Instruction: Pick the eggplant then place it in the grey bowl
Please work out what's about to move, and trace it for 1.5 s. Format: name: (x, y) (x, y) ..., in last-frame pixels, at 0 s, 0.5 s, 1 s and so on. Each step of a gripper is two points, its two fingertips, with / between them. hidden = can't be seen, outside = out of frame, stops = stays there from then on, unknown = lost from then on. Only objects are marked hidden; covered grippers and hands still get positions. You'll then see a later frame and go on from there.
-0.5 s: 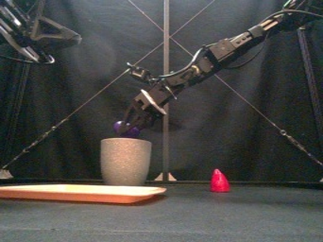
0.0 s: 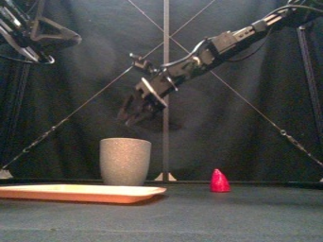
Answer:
right gripper: (119, 120)/(127, 125) (164, 47)/(166, 61) (233, 8)/(222, 29) (273, 2)/(254, 26)

